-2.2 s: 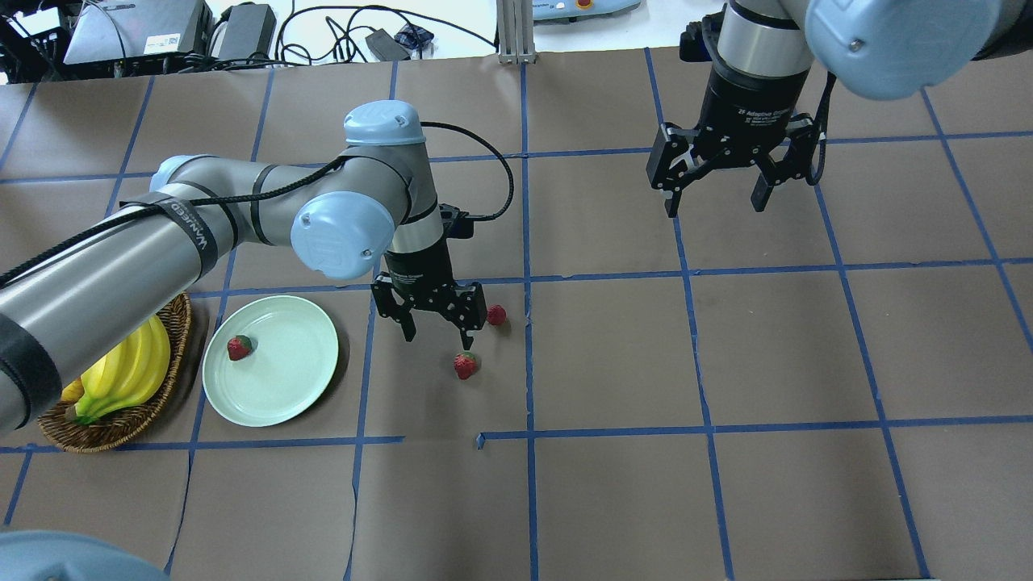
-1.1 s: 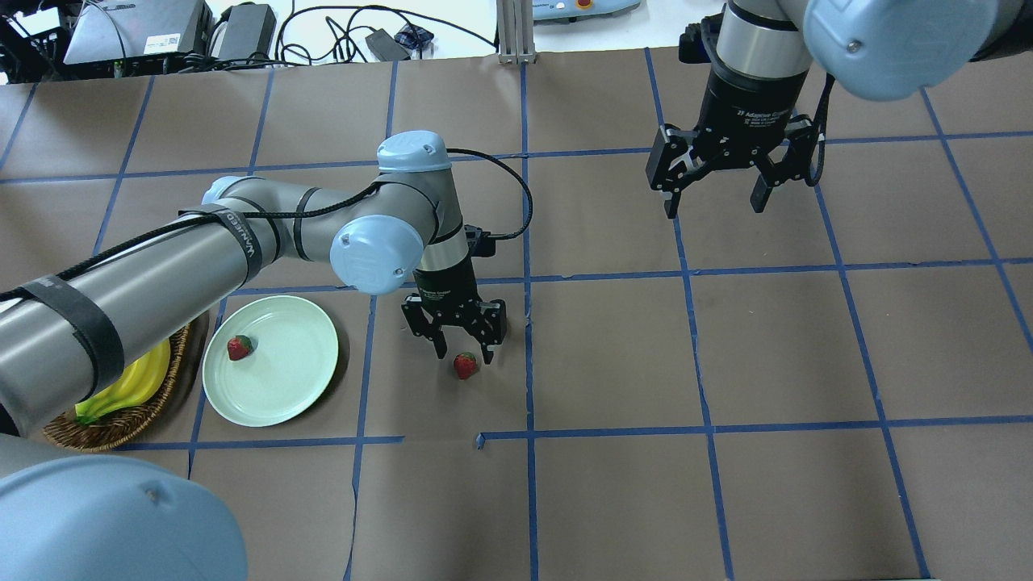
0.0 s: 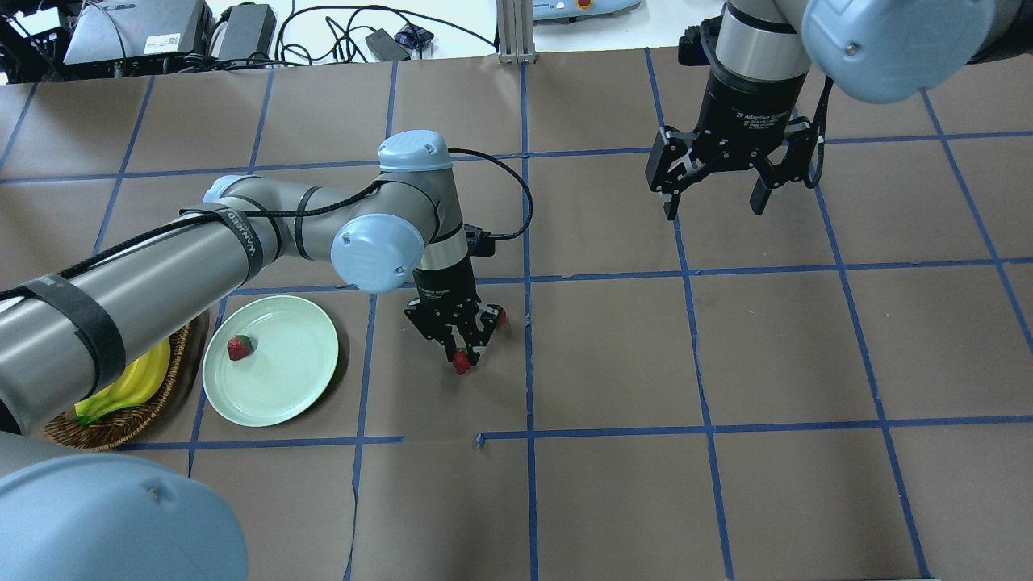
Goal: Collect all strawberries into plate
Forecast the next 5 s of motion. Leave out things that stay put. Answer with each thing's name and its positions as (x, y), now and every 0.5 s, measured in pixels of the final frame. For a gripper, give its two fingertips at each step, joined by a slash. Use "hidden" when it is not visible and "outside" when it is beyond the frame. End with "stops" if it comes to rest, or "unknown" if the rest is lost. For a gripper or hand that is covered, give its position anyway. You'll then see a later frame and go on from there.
red strawberry: (462, 360) (407, 331) (328, 322) (276, 334) (246, 372) (244, 399) stops
robot's left gripper: (455, 359)/(473, 361) (414, 326)/(434, 329) (314, 315)/(332, 321) (262, 327)/(281, 334) (241, 311)/(290, 327) (268, 277)/(326, 288) (347, 264)/(408, 261) (423, 274)/(482, 259) (455, 294)/(512, 278) (464, 310)/(518, 297) (469, 315)/(516, 304)

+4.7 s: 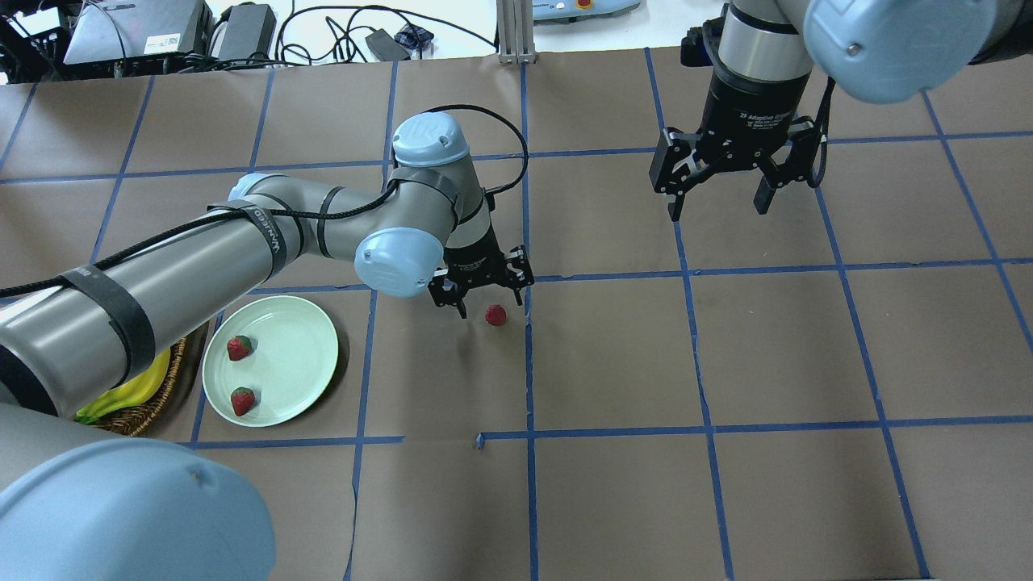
red strawberry: (496, 315) (496, 315) (495, 315) (472, 307) (428, 293) (372, 300) (307, 321) (284, 340) (284, 368) (286, 376) (286, 376)
robot's left gripper: (467, 313)/(517, 301) (471, 316)/(514, 305) (483, 316)/(505, 311) (482, 305)/(500, 301) (436, 288)/(456, 286) (364, 291)/(384, 290) (301, 319)/(320, 321) (271, 337)/(291, 340) (247, 319)/(303, 328) (245, 272)/(307, 277) (254, 218)/(323, 221)

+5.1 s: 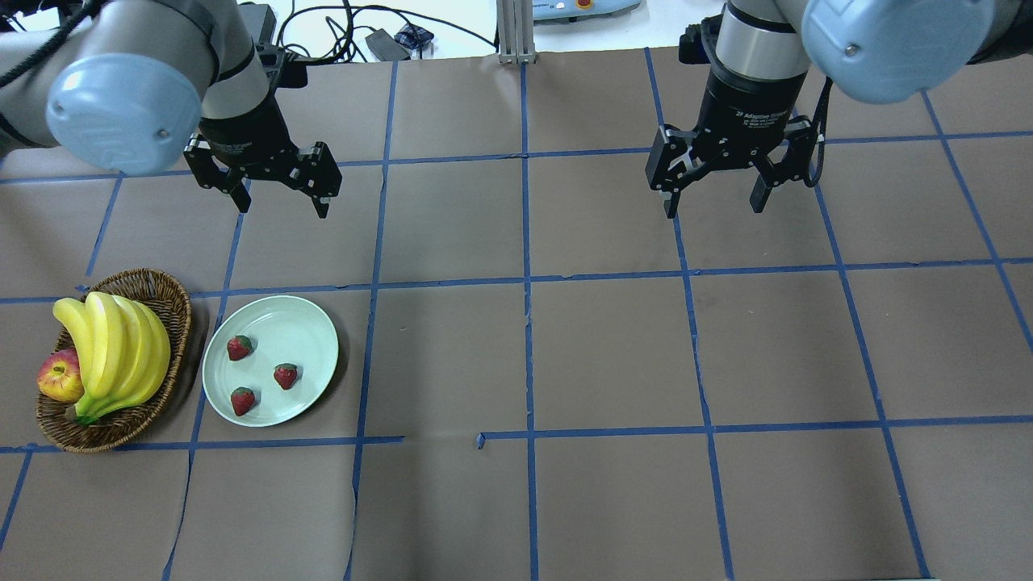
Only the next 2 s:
robot's left gripper: (251, 210)/(323, 214) (231, 204)/(310, 208) (256, 214)/(336, 218) (267, 215)/(344, 220) (267, 216)/(344, 221)
robot's right gripper: (672, 213)/(751, 208) (668, 193)/(746, 190) (666, 174)/(746, 173) (672, 181)/(755, 179) (670, 189)/(753, 186)

